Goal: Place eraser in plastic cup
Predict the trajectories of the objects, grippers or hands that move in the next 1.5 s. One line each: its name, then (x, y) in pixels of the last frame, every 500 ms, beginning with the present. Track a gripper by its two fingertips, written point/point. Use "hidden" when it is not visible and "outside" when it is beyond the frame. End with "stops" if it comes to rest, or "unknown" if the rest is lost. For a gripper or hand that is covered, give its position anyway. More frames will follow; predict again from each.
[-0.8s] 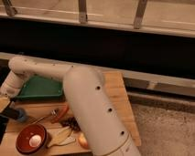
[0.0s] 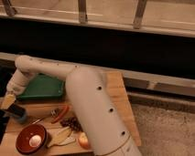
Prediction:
black eraser: (16, 110) (14, 111) (14, 113) (16, 114)
robot's right gripper: (5, 104)/(5, 103) (3, 105)/(4, 103) (3, 113)/(6, 101) (5, 114)/(8, 101)

